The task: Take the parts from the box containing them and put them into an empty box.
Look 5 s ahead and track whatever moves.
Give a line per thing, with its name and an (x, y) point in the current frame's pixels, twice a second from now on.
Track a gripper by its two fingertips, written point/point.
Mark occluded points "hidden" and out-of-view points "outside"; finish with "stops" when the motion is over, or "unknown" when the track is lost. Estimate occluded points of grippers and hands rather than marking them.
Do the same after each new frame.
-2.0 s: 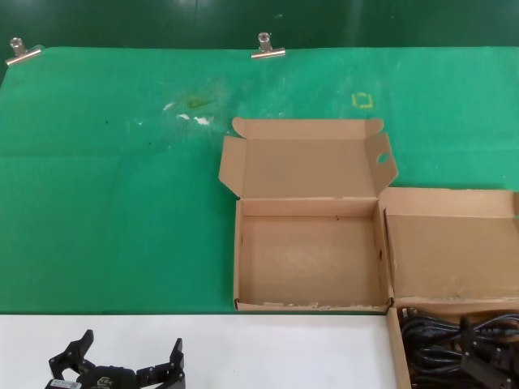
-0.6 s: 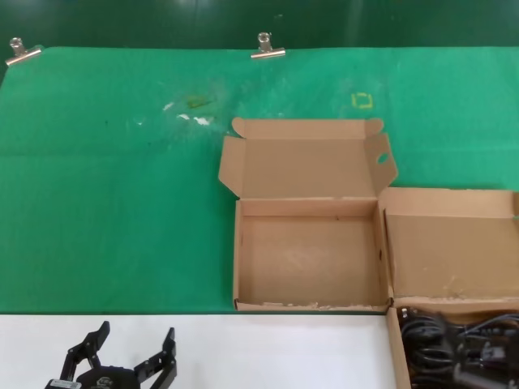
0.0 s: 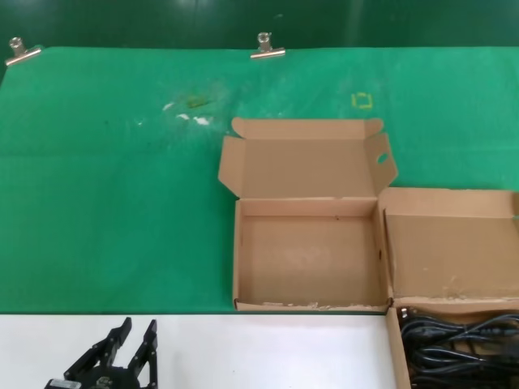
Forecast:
bundled black power cable: hidden hidden hidden hidden hidden hidden hidden (376, 285) (330, 261) (294, 241) (294, 241)
left gripper: (128, 318)/(154, 320) (139, 319)/(145, 320) (139, 319)/(145, 320) (139, 319)/(145, 320) (139, 319)/(145, 320) (139, 319)/(145, 320) (139, 319)/(145, 320) (140, 319)/(145, 320) (140, 319)/(146, 320) (138, 320)/(148, 321) (124, 322)/(156, 325)
right gripper: outside outside outside outside outside outside outside (376, 282)/(378, 270) (335, 256)/(336, 230) (303, 237)/(307, 197) (308, 248)/(332, 194)

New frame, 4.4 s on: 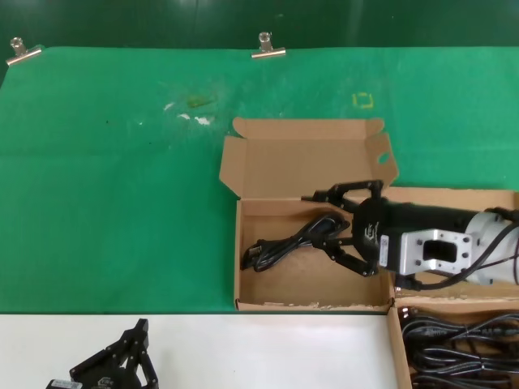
left gripper: (141, 319)/(147, 320) (127, 321)/(155, 324) (113, 323)/(162, 328) (98, 327)/(170, 332) (86, 333)/(172, 340) (81, 336)/(171, 343) stops
right gripper: (302, 235)/(302, 198) (307, 245)/(327, 194) (312, 256)/(352, 191) (321, 265)/(382, 193) (357, 276)/(435, 225) (410, 299)/(490, 267) (449, 318)/(517, 294) stops

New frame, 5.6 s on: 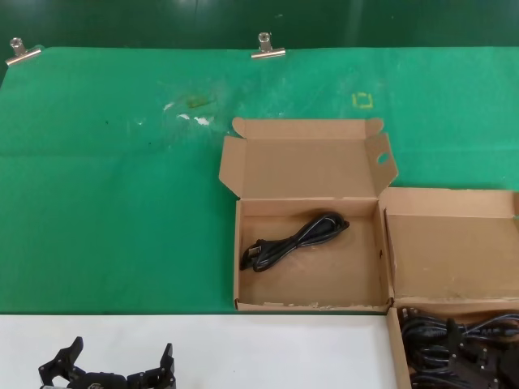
left gripper: (79, 337)/(170, 344) (79, 337)/(170, 344) (79, 337)/(170, 344) (79, 337)/(170, 344) (79, 337)/(170, 344) (79, 337)/(170, 344) (79, 337)/(170, 344) (73, 336)/(163, 341) (42, 333)/(133, 330) (31, 330)/(122, 323) (32, 330)/(122, 323)

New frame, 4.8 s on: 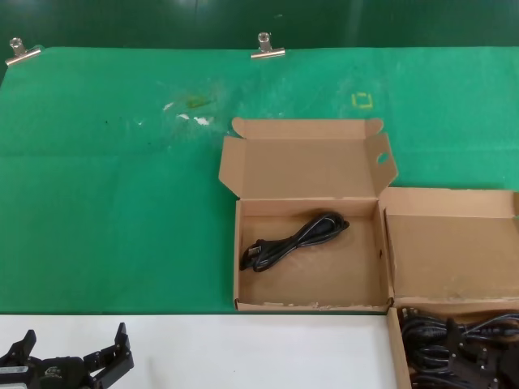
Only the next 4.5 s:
left gripper: (32, 330)/(122, 323) (32, 330)/(122, 323) (32, 330)/(122, 323) (32, 330)/(122, 323) (38, 331)/(129, 325) (47, 331)/(138, 329) (57, 333)/(147, 333) (67, 335)/(157, 337) (74, 336)/(164, 341) (78, 337)/(168, 343)
right gripper: (450, 319)/(517, 296) (450, 319)/(517, 296) (450, 319)/(517, 296) (450, 319)/(517, 296) (451, 320)/(517, 297) (454, 321)/(517, 299) (456, 322)/(517, 301) (458, 323)/(517, 302) (461, 325)/(517, 304) (462, 326)/(517, 305)

